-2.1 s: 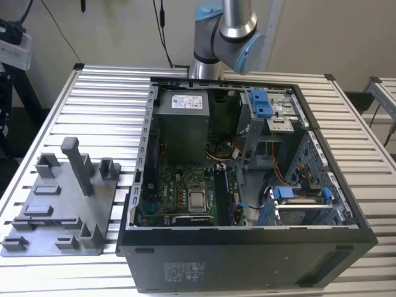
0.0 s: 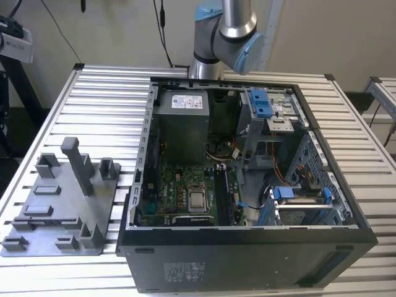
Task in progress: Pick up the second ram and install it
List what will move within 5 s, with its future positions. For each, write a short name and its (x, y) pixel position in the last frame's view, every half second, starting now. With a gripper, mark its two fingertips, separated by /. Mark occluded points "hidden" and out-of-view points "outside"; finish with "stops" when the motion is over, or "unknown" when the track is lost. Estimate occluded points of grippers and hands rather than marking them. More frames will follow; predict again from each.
black two-finger gripper: (12, 155)/(4, 162) (13, 156)/(5, 163) (14, 158)/(5, 164) (14, 159)/(6, 166) (14, 159)/(6, 167) (15, 158)/(5, 169) (17, 156)/(2, 171) stops

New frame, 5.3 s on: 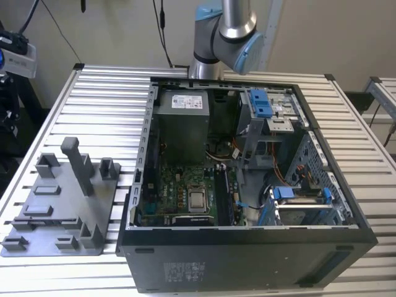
black two-finger gripper: (19, 157)/(4, 174) (21, 159)/(6, 177) (23, 161)/(7, 179) (24, 162)/(8, 180) (24, 163)/(9, 181) (24, 164)/(9, 182) (24, 165)/(9, 183) (25, 165)/(10, 183) (26, 167)/(12, 185) (29, 169)/(14, 186) (30, 170)/(16, 188)

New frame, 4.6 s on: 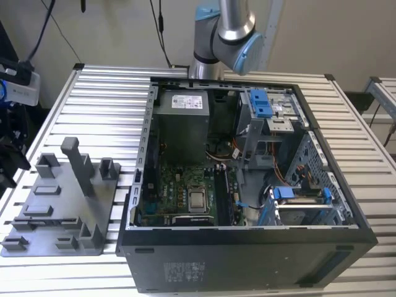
black two-finger gripper: (29, 169)/(15, 187) (30, 170)/(16, 188) (32, 172)/(17, 189) (33, 172)/(18, 190) (33, 173)/(19, 190) (33, 174)/(19, 191) (33, 174)/(20, 192) (34, 175)/(20, 193) (34, 175)/(21, 193) (35, 176)/(21, 194) (36, 178)/(23, 195)

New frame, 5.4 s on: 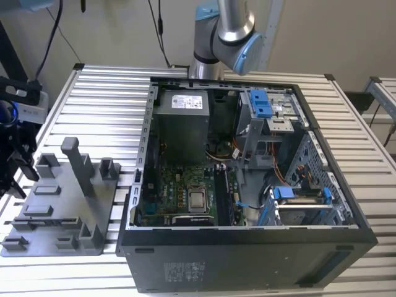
black two-finger gripper: (38, 180)/(25, 198) (40, 183)/(27, 201) (41, 186)/(29, 204) (43, 188)/(31, 206) (44, 190)/(32, 208) (45, 191)/(33, 209) (46, 193)/(34, 211) (46, 194)/(35, 212) (47, 196)/(36, 213) (48, 197)/(38, 215) (49, 199)/(39, 217)

